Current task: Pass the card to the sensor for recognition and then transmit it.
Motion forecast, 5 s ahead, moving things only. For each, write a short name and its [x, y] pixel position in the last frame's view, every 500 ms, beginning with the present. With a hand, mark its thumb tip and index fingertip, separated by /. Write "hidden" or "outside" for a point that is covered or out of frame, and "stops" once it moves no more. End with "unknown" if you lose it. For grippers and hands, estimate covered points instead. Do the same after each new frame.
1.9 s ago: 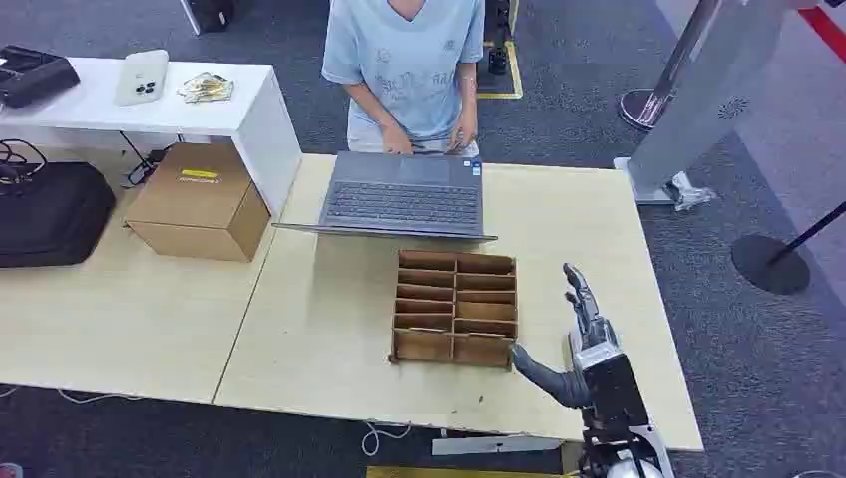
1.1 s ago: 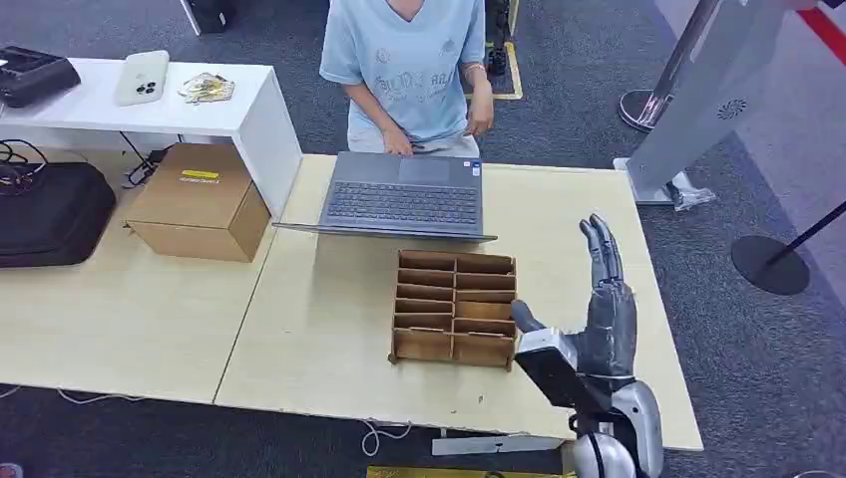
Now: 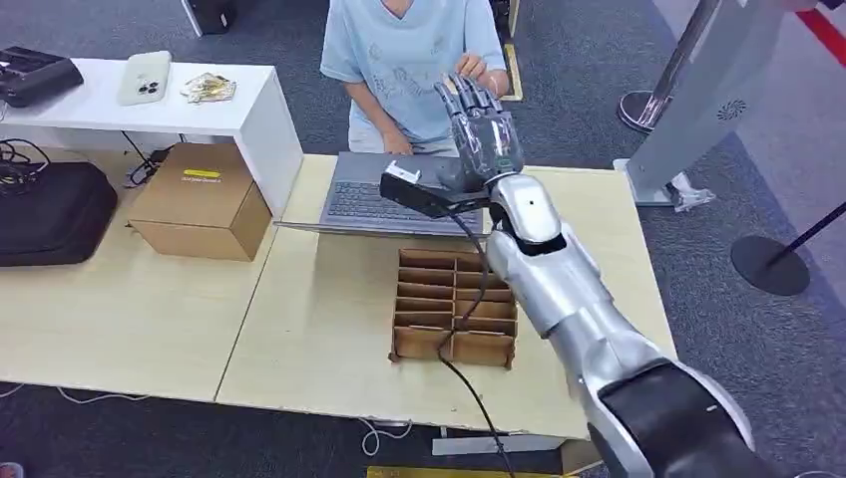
gold card: hidden [452, 128] [462, 151] [481, 132] [533, 157] [632, 240] [635, 299] [637, 319] [638, 329] [640, 339] [637, 347]
robot hand: [442, 173]/[439, 86] [449, 168]/[448, 98] [463, 162]/[459, 109] [478, 136]/[476, 120] [530, 157]/[547, 141] [641, 238]/[660, 227] [644, 295]/[662, 281] [646, 314]/[662, 301] [646, 324]/[661, 313] [646, 334]/[664, 325] [642, 342]/[660, 334]
human hand on the left: [408, 148]/[406, 157] [408, 148]/[407, 157] [408, 148]/[407, 157] [408, 148]/[407, 157] [408, 148]/[407, 157] [410, 148]/[408, 157] [412, 148]/[410, 157] [419, 147]/[417, 157] [428, 147]/[427, 156] [422, 148]/[419, 158] [420, 148]/[418, 158]
human hand on the right: [457, 71]/[464, 73] [443, 116]/[452, 121] [451, 138]/[460, 145] [464, 136]/[471, 143] [440, 99]/[444, 107] [438, 149]/[446, 157] [453, 145]/[460, 152] [448, 146]/[456, 153] [439, 148]/[447, 157] [426, 151]/[430, 158] [426, 151]/[430, 158]

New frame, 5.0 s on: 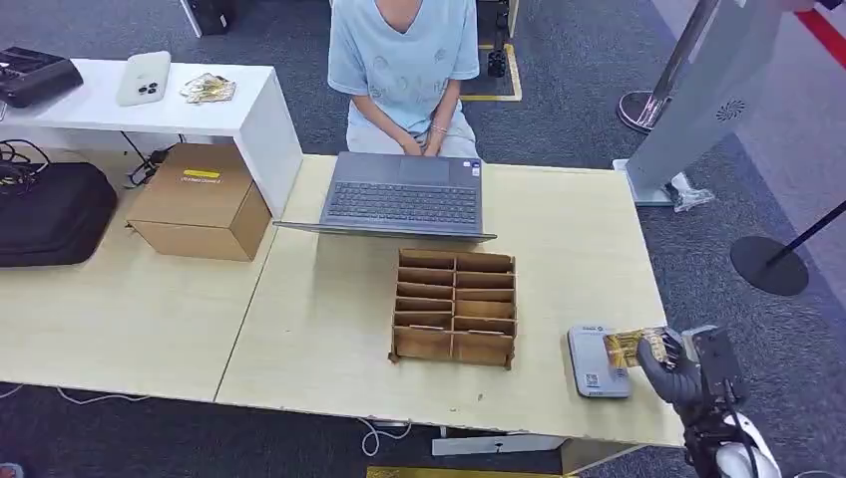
gold card: [637, 347] [629, 349] [621, 351] [614, 353] [613, 353] [612, 357] [610, 351] [613, 327] [600, 275] [549, 209] [499, 143]
robot hand: [642, 342]/[660, 334] [634, 344]/[652, 337] [626, 347]/[645, 341] [620, 348]/[638, 343] [618, 348]/[637, 342] [618, 350]/[635, 344] [615, 345]/[633, 337] [618, 323]/[636, 313] [603, 274]/[617, 260] [549, 211]/[558, 195] [494, 149]/[499, 130]

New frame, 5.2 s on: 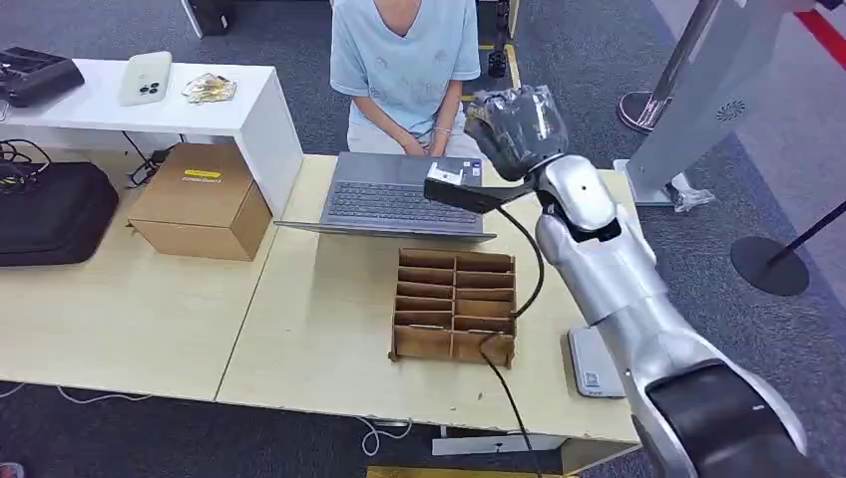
gold card: [478, 116] [477, 112] [476, 108] hidden hidden [475, 120] [473, 108] [454, 94] [428, 102] hidden hidden
robot hand: [472, 124]/[476, 104] [473, 123]/[472, 104] [475, 123]/[471, 103] [477, 125]/[473, 105] [477, 126]/[471, 104] [475, 131]/[472, 85] [483, 120]/[499, 43] [534, 130]/[576, 47] [593, 212]/[654, 125] [611, 269]/[675, 179] [596, 291]/[655, 195]
human hand on the right: [430, 151]/[434, 158] [429, 146]/[432, 156] [431, 138]/[435, 150] [451, 118]/[461, 131] [471, 107]/[480, 120] [468, 106]/[478, 122] [463, 97]/[473, 118] [449, 90]/[448, 107] [433, 121]/[422, 127] [430, 148]/[425, 156] [430, 148]/[424, 156]

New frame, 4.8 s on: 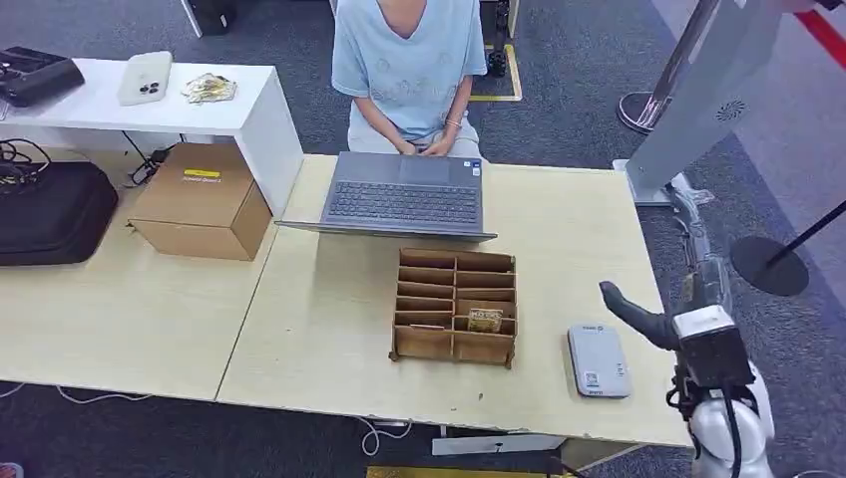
robot hand: [605, 285]/[665, 189] [582, 300]/[640, 205] [570, 304]/[623, 217] [564, 302]/[604, 226] [570, 297]/[587, 251] [576, 298]/[577, 273] [549, 329]/[581, 246] [516, 340]/[535, 253] [512, 344]/[531, 265] [510, 347]/[529, 274] [507, 347]/[527, 277]

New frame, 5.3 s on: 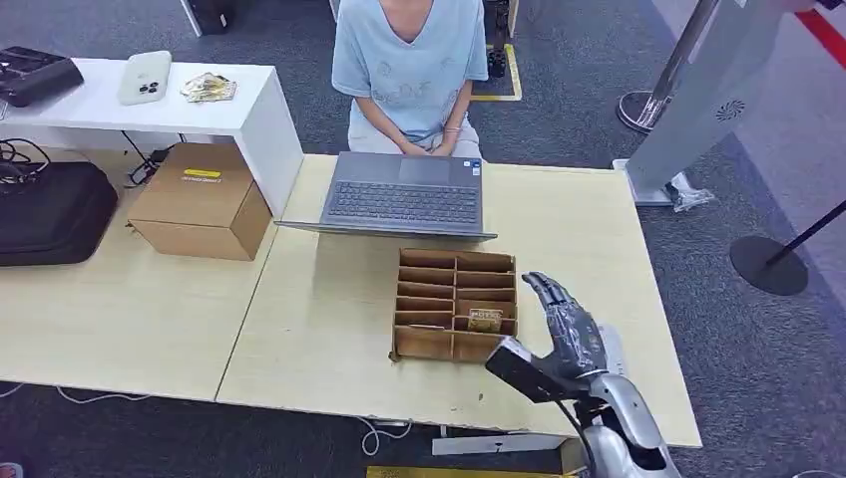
robot hand: [504, 345]/[524, 276] [501, 345]/[520, 277] [498, 346]/[510, 280] [501, 342]/[507, 284] [499, 338]/[500, 287] [491, 337]/[488, 287] [482, 337]/[478, 285] [477, 335]/[475, 284] [479, 336]/[477, 286] [484, 338]/[480, 290] [487, 337]/[483, 292]

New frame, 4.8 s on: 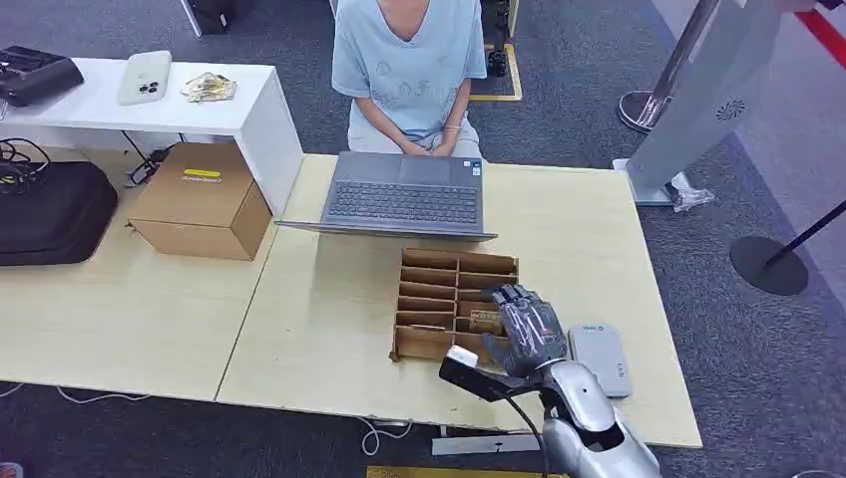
robot hand: [485, 337]/[481, 292] [489, 337]/[485, 292] [490, 338]/[485, 292] [490, 338]/[485, 290] [490, 341]/[485, 296] [490, 344]/[485, 297] [490, 347]/[485, 298] [490, 346]/[485, 300] [490, 344]/[484, 303] [490, 341]/[484, 306] [490, 336]/[486, 310]
human hand on the left: [428, 151]/[426, 158] [428, 151]/[426, 158] [428, 151]/[426, 158] [428, 151]/[426, 158] [428, 151]/[426, 158] [359, 182]/[368, 202] [290, 214]/[310, 245] [275, 211]/[295, 247] [273, 199]/[291, 239] [285, 185]/[299, 226] [352, 167]/[358, 192]

